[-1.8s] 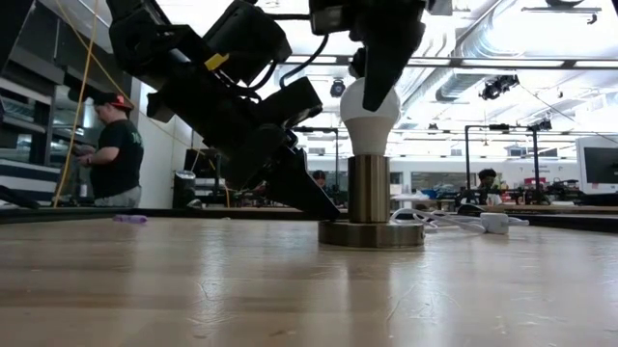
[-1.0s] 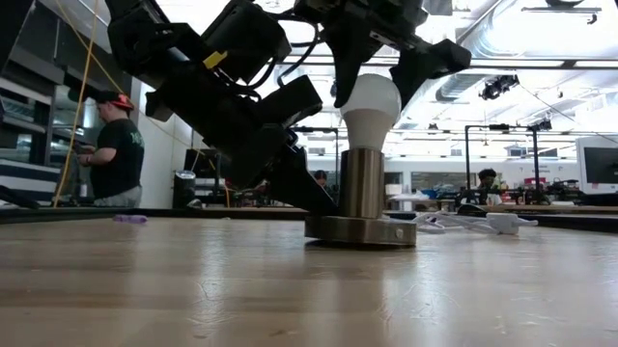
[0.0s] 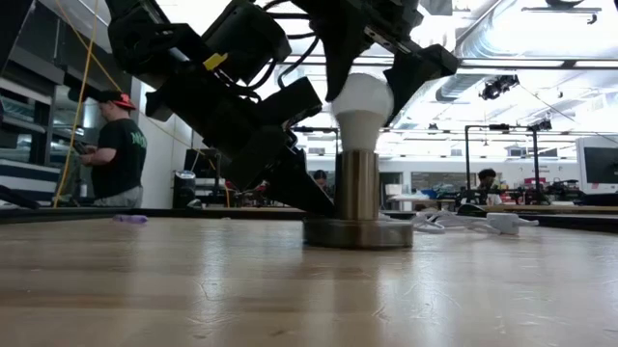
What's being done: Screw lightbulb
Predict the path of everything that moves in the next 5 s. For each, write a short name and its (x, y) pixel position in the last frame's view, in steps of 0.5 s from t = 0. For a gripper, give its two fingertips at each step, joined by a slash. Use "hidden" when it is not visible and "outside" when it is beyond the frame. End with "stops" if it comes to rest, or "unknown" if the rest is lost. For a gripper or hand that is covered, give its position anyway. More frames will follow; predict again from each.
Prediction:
robot's right gripper: (337, 100)/(380, 123) (344, 81)/(369, 114) (361, 67)/(343, 101) (391, 78)/(332, 89) (388, 93)/(336, 102) (375, 102)/(341, 109) (359, 101)/(351, 115) (344, 90)/(357, 114) (320, 83)/(341, 109) (321, 57)/(316, 76) (323, 52)/(302, 61)

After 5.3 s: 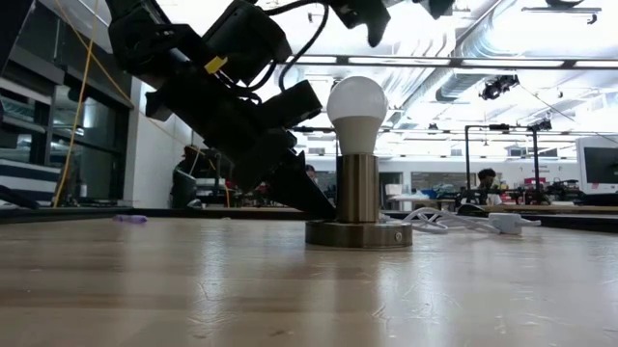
robot's right gripper: (428, 19)/(376, 41) (379, 53)/(336, 62) (368, 55)/(328, 60) (375, 95)/(332, 98) (383, 97)/(341, 101) (376, 95)/(347, 103) (356, 93)/(351, 108) (333, 85)/(353, 105) (333, 61)/(343, 80) (365, 53)/(379, 67) (371, 21)/(384, 48)

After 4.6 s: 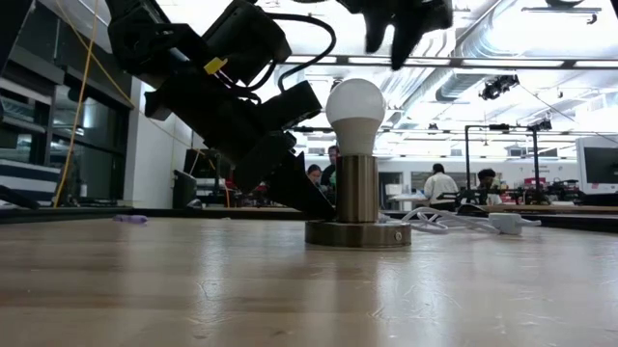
white lightbulb: (355, 117) (352, 118) (350, 119) (347, 120) (345, 120) (345, 120) (345, 120) (345, 120) (347, 122) (382, 121) (404, 121)
brushed metal lamp base: (358, 208) (353, 208) (351, 208) (348, 208) (346, 207) (346, 207) (346, 207) (346, 207) (349, 207) (386, 208) (408, 208)
white power cord with switch: (469, 223) (467, 223) (466, 223) (465, 223) (464, 223) (463, 223) (463, 223) (463, 223) (465, 223) (485, 222) (498, 222)
robot's left gripper: (333, 219)/(333, 219) (333, 219)/(333, 219) (301, 190)/(301, 190) outside outside outside (267, 116)/(268, 106) (318, 196)/(318, 196) (317, 220)/(317, 220) (347, 225)/(347, 225) (377, 213)/(377, 213)
robot's right gripper: (374, 54)/(392, 68) (359, 5)/(368, 37) (352, 10)/(355, 35) outside (449, 9)/(457, 30) (442, 6)/(451, 28) outside/(426, 3) outside/(408, 18) (373, 33)/(391, 56) (397, 50)/(416, 64) (425, 71)/(452, 78)

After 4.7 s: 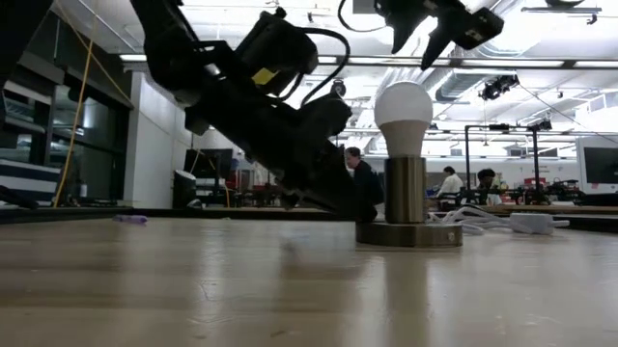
robot's right gripper: (399, 54)/(421, 67) (388, 77)/(414, 85) (383, 98)/(409, 106) (378, 90)/(402, 100) (389, 87)/(434, 98) (388, 89)/(441, 99) (381, 109)/(436, 117) (378, 121)/(434, 128) (387, 122)/(428, 127) (404, 113)/(424, 127) (426, 113)/(404, 127)

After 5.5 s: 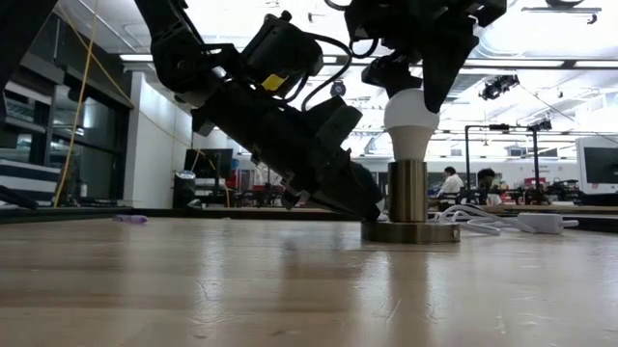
robot's right gripper: (427, 113)/(402, 126) (420, 112)/(399, 125) (428, 112)/(399, 128) (443, 93)/(418, 114) (399, 72)/(446, 86) (369, 72)/(425, 87) (373, 104)/(432, 111) (377, 113)/(435, 117) (380, 122)/(431, 125) (394, 121)/(424, 127) (421, 115)/(395, 127)

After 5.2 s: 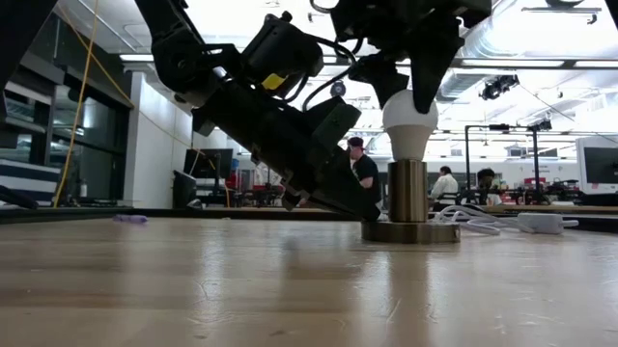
robot's right gripper: (417, 116)/(392, 127) (417, 114)/(391, 126) (422, 84)/(382, 110) (432, 88)/(450, 102) (387, 103)/(430, 115) (384, 121)/(433, 133) (376, 122)/(425, 137) (397, 124)/(426, 135) (426, 122)/(405, 137) (420, 126)/(389, 135) (418, 126)/(387, 136)

